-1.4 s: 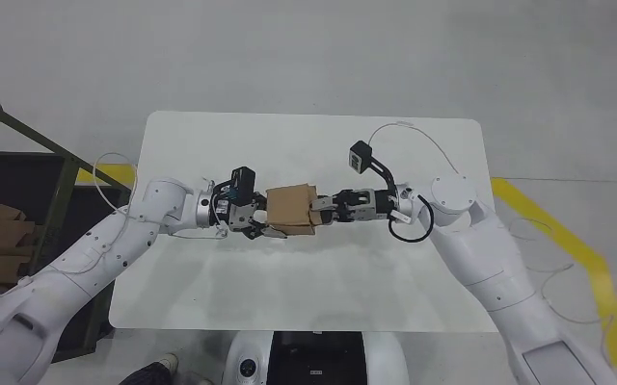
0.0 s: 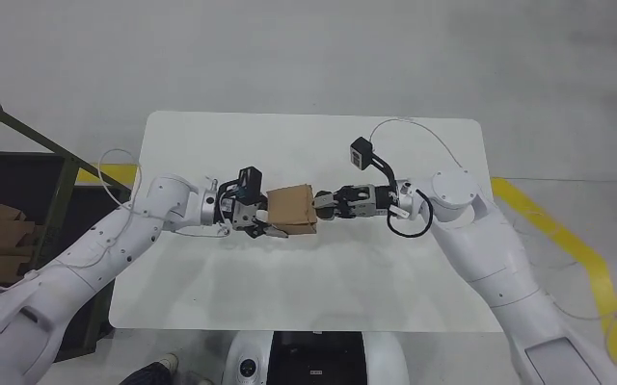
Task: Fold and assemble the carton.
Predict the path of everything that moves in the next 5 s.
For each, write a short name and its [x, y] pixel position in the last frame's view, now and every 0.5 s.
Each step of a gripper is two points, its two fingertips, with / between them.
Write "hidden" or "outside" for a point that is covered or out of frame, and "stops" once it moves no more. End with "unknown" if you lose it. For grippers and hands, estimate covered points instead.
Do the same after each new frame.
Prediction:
robot's left gripper: [290, 203]/[288, 235] [290, 203]/[288, 234] [288, 202]/[287, 232] [287, 200]/[286, 231] [287, 201]/[286, 231] [278, 208]/[278, 237] [272, 206]/[275, 236] [261, 182]/[267, 232] [231, 155]/[244, 208] [190, 117]/[222, 157] [164, 112]/[201, 147]
robot's right gripper: [312, 204]/[312, 205] [307, 209]/[307, 209] [304, 208]/[304, 210] [304, 210]/[305, 211] [299, 214]/[299, 214] [316, 197]/[318, 205] [323, 198]/[325, 207] [326, 194]/[328, 210] [341, 186]/[341, 197] [358, 175]/[382, 171] [387, 156]/[428, 150]

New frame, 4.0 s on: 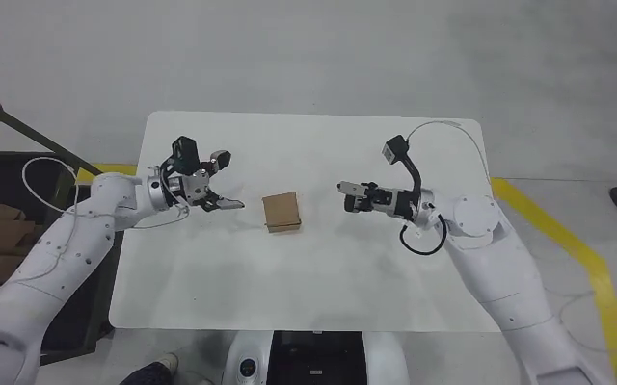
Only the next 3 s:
robot's left gripper: [231, 155]/[244, 208] [190, 117]/[222, 157] [164, 112]/[201, 147] stops
robot's right gripper: [341, 186]/[341, 197] [358, 175]/[382, 171] [387, 156]/[428, 150] [395, 151]/[437, 145] stops

